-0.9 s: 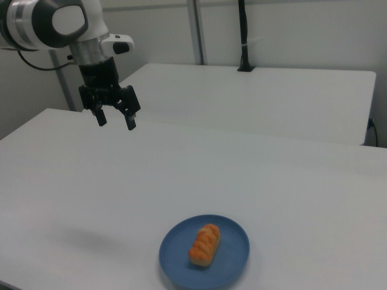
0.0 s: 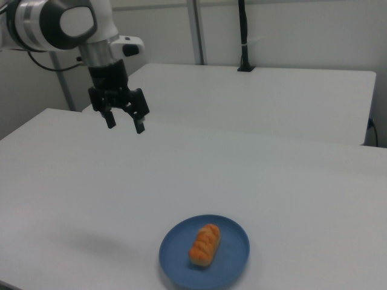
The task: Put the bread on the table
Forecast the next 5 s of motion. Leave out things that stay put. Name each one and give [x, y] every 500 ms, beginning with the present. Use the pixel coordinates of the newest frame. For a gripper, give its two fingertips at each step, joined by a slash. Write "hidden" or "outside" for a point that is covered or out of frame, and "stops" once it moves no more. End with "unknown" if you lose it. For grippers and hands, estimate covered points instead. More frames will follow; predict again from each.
golden bread loaf: [204, 245] [204, 245] [204, 245] [204, 245] [204, 245] [204, 245] [205, 245] [205, 233] [207, 206] [212, 173] [213, 156]
gripper: [141, 131]/[114, 127] [172, 144]/[144, 137] [208, 160]/[176, 153] [219, 200]/[188, 191] [218, 232]/[187, 224] [219, 249]/[192, 242] [214, 250]/[198, 246] [211, 245]/[199, 242] [213, 202]/[200, 199] [216, 165]/[203, 162] [221, 156]/[209, 153]

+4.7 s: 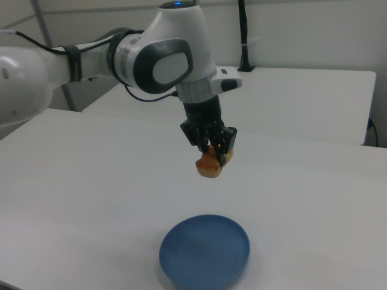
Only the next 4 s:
golden bread loaf: [214, 158] [212, 155] [210, 152] [205, 153] [203, 156] stops
gripper: [221, 163]/[208, 160] [223, 147]/[213, 145] [218, 149]/[209, 146] [209, 154]/[199, 152] [211, 161]/[195, 158] [212, 153]/[192, 150] [202, 135]/[181, 131] [167, 127]/[144, 122] [132, 137]/[106, 130]

